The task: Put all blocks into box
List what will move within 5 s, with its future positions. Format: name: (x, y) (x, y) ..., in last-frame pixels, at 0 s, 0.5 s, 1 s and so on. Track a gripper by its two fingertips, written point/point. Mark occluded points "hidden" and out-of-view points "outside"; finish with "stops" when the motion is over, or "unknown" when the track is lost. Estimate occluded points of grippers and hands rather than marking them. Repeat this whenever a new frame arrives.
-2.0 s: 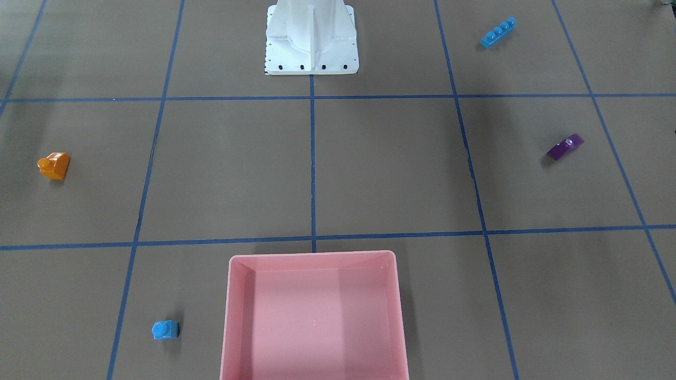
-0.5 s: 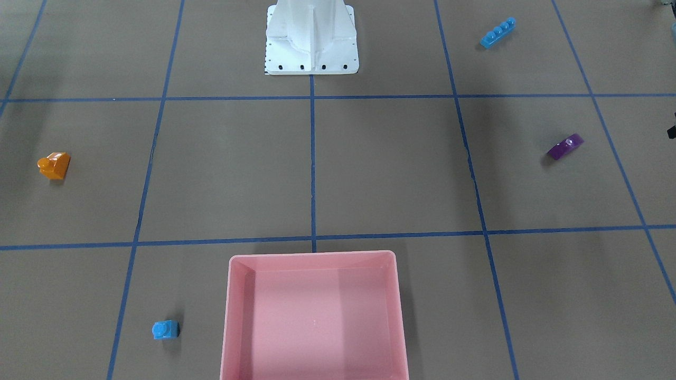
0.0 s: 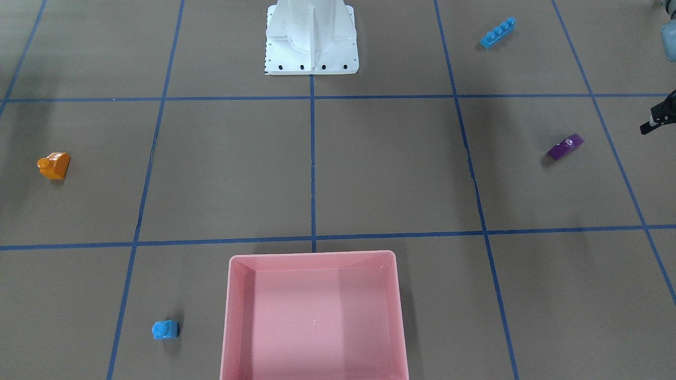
orange block: (54, 166) (54, 166) (54, 166) (73, 172) (96, 179) (119, 187) (167, 219) (222, 257) (276, 295) (298, 295) (306, 291)
purple block: (565, 147) (565, 147) (565, 147) (565, 147) (565, 147) (565, 147) (559, 152) (551, 158) (543, 164) (484, 191) (427, 223)
robot's left gripper: outside/(644, 132) (667, 145)/(633, 132) (661, 148)/(626, 136) (636, 154)/(601, 141) (612, 152)/(580, 138) (589, 151)/(560, 133) (587, 156)/(559, 137) (574, 157)/(552, 140) (550, 166)/(539, 158) (485, 198)/(472, 191) (409, 241)/(392, 236)
robot's right gripper: outside (30, 156)/outside (67, 167)/(28, 171) (72, 175)/(46, 177) (79, 171)/(65, 172) (120, 198)/(104, 198) (185, 245)/(167, 243) (254, 290)/(236, 284) (288, 311)/(271, 304) (296, 324)/(268, 312) (234, 329)/(189, 311)

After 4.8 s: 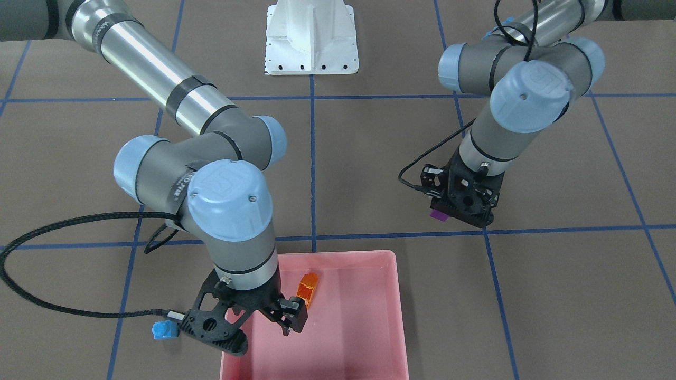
purple block: (447, 208) (405, 241) (362, 274) (332, 298) stops
robot's left gripper: (450, 213)/(435, 206) (384, 273)/(367, 269) (361, 299)/(336, 295) (362, 290)/(310, 284) (394, 235)/(343, 231) (430, 178)/(385, 171) (438, 157)/(395, 150) (457, 136)/(417, 129) (486, 108)/(448, 104) (495, 80)/(460, 72) (510, 68)/(478, 58)
robot's right gripper: (284, 330)/(244, 314) (160, 318)/(116, 302) (26, 248)/outside outside outside outside outside outside outside outside outside

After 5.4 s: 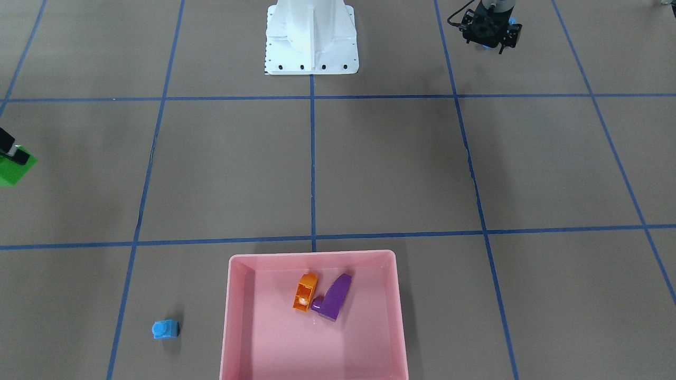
green block: (14, 167) (151, 226) (252, 275) (279, 304) (280, 322) (282, 341) (282, 349) stops
long blue block: (497, 33) (497, 33) (497, 33) (497, 33) (497, 33) (497, 33) (488, 35) (472, 40) (455, 45) (420, 92) (393, 163)
robot's left gripper: (500, 54)/(470, 43) (491, 45)/(463, 34) (496, 40)/(469, 29) (500, 36)/(474, 26) (504, 41)/(478, 31) (501, 44)/(480, 35) (492, 43)/(478, 37) (486, 43)/(476, 39) (459, 50)/(449, 45) (419, 102)/(406, 97) (396, 164)/(380, 159)
robot's right gripper: (23, 161)/(10, 161) (176, 210)/(160, 206) (280, 274)/(263, 267) (300, 290)/(284, 283) (313, 292)/(276, 278) (289, 308)/(244, 290) (224, 323)/(178, 307) (210, 323)/(165, 308) (177, 331)/(135, 314) (167, 334)/(125, 318) (174, 330)/(134, 316)

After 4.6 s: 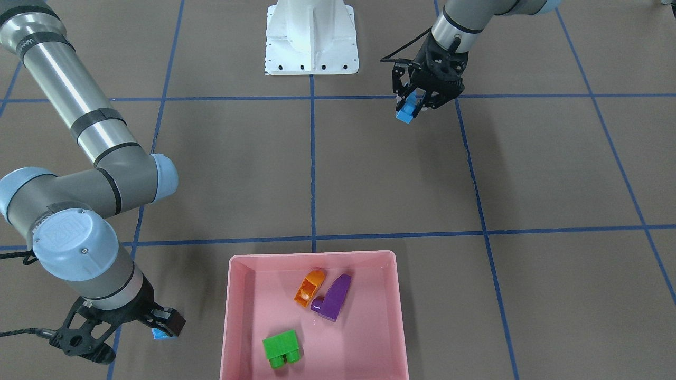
long blue block: (410, 107) (387, 183) (364, 259) (350, 318) (357, 331) (361, 339) stops
small blue block: (165, 330) (163, 331) (162, 331) (168, 335) (194, 348) (221, 346) (250, 319) (265, 305) stops
robot's left gripper: (412, 116)/(399, 111) (395, 185)/(378, 179) (368, 282)/(348, 279) (360, 335)/(339, 332) (386, 338)/(332, 329) (488, 314)/(436, 302) (625, 288)/(576, 274) outside/(652, 245) outside/(675, 192) outside/(659, 123) outside/(657, 113)
robot's right gripper: (171, 332)/(130, 316) (175, 329)/(135, 316) (178, 328)/(146, 318) (173, 334)/(158, 329) (175, 364)/(158, 357) (251, 340)/(233, 334) (280, 312)/(237, 302) (157, 270)/(108, 263) (6, 211)/outside outside outside

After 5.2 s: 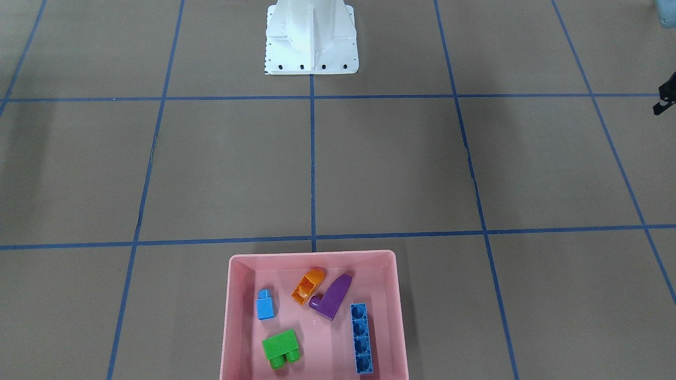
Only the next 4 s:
robot's left gripper: outside/(657, 113) outside/(654, 111) outside/(656, 111) outside/(672, 111) outside stops

